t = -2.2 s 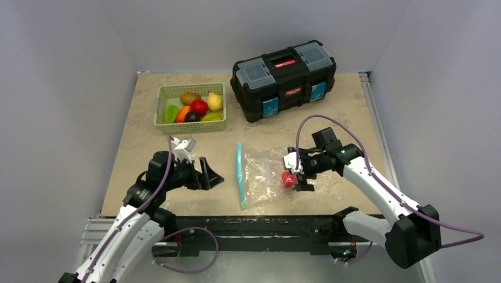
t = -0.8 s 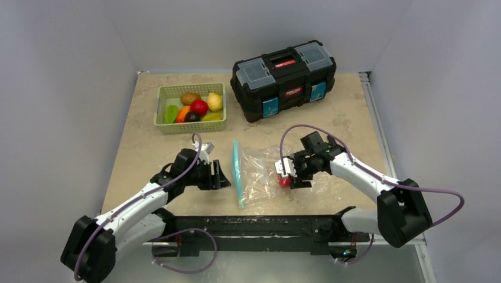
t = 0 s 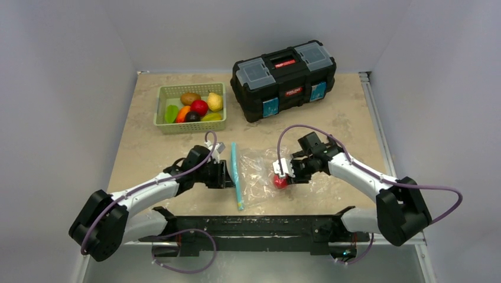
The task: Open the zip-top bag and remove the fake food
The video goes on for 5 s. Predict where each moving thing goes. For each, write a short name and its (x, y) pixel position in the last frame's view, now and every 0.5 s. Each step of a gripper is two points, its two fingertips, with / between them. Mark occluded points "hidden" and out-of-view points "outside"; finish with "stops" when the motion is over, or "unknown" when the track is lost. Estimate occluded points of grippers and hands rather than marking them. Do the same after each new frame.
red fake apple: (280, 181) (277, 179) (273, 179) (268, 178) (266, 177) (268, 178) (275, 177) stops
robot's left gripper: (229, 185)/(234, 185) (235, 185)/(240, 185) (237, 187)/(242, 187) (239, 187)/(244, 188) stops
robot's right gripper: (291, 182)/(289, 174) (287, 177)/(287, 176) (283, 178)/(282, 177) (277, 175)/(277, 173) (275, 178)/(274, 170) (277, 181)/(275, 170) (278, 181)/(274, 166) (278, 181)/(274, 165) (280, 183)/(275, 164) (279, 181)/(277, 168) (283, 181)/(280, 165)

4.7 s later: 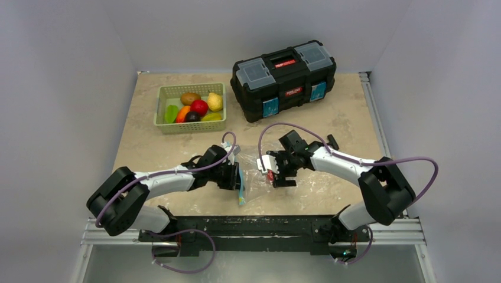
red fake apple: (275, 175) (272, 175) (268, 175) (265, 172) (265, 172) (265, 172) (266, 172) (266, 172) stops
robot's left gripper: (241, 188)/(244, 188) (242, 186)/(245, 186) (243, 186)/(246, 186) (239, 181)/(246, 183) (225, 178)/(232, 181) (225, 175)/(227, 176) (233, 168)/(235, 170) (237, 170)/(240, 173) (236, 168)/(243, 178) (240, 171)/(247, 182) (243, 175)/(249, 186)
robot's right gripper: (280, 185)/(276, 165) (282, 177)/(281, 168) (277, 174)/(277, 174) (275, 166)/(275, 164) (276, 166)/(276, 166) (276, 167)/(276, 166) (276, 167)/(276, 167) (276, 168)/(276, 167) (276, 169)/(276, 168) stops

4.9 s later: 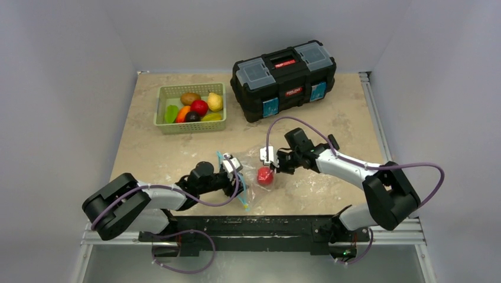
red fake apple: (265, 176) (265, 176) (264, 178) (263, 179) (262, 181) (262, 183) (263, 184) (262, 181) (259, 175) (257, 171) (255, 171)
robot's left gripper: (243, 175)/(249, 185) (245, 176)/(250, 187) (245, 176)/(250, 187) (248, 178)/(253, 189) (251, 177)/(256, 190) (252, 172)/(260, 193) (256, 172)/(263, 194) (253, 168)/(264, 188) (246, 165)/(262, 181) (253, 165)/(261, 173) (250, 166)/(259, 176)
robot's right gripper: (273, 171)/(273, 170) (272, 171)/(272, 168) (276, 172)/(274, 157) (276, 174)/(274, 167) (270, 178)/(269, 176) (269, 181)/(268, 178) (269, 183)/(268, 181) (268, 180)/(267, 179) stops

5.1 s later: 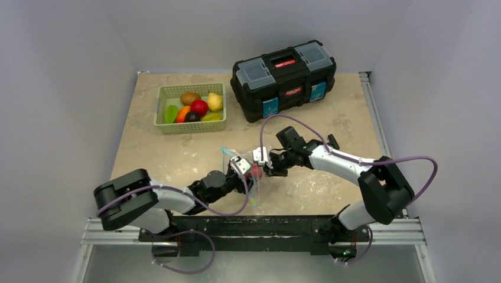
red fake apple: (254, 171) (251, 174) (244, 177) (236, 178) (229, 176) (220, 169) (216, 162) (214, 152) (212, 136) (205, 118) (192, 111)
clear zip-top bag with blue seal: (247, 173) (249, 169) (251, 165) (253, 163) (254, 162) (254, 162) (255, 163) (258, 162) stops
robot's left gripper: (250, 165)/(259, 176) (247, 168)/(256, 179) (241, 169)/(249, 180) (233, 172)/(242, 183) (224, 169)/(234, 179) (213, 163)/(224, 171) (208, 156)/(220, 163) (206, 147)/(219, 151) (204, 130)/(217, 133) (196, 114)/(209, 115) (184, 102)/(197, 101)
robot's right gripper: (265, 176)/(265, 175) (269, 165)/(269, 164) (272, 163)/(272, 162) (273, 161)/(273, 161) (275, 160)/(275, 160) (276, 160)/(276, 159) (276, 164)/(277, 154) (279, 169)/(279, 149) (282, 172)/(281, 151) stops

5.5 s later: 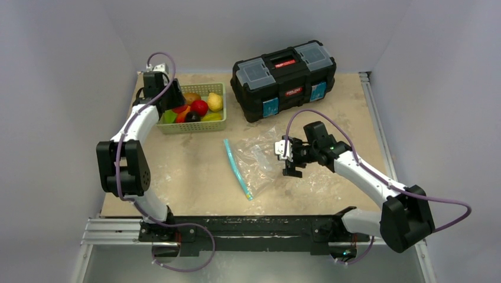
robot's left gripper: (172, 103)/(184, 100) (163, 103)/(184, 97) (161, 98)/(183, 92) (167, 99)/(188, 94) (175, 113)/(195, 111) (177, 132)/(197, 133) (181, 143)/(200, 145) (181, 147)/(200, 148) stops
robot's right gripper: (282, 172)/(282, 151) (283, 172)/(282, 151) (283, 171)/(283, 150) (287, 168)/(287, 146) (294, 163)/(297, 139) (297, 156)/(305, 132) (303, 138)/(321, 119) (306, 131)/(326, 115) (308, 126)/(330, 112) stops

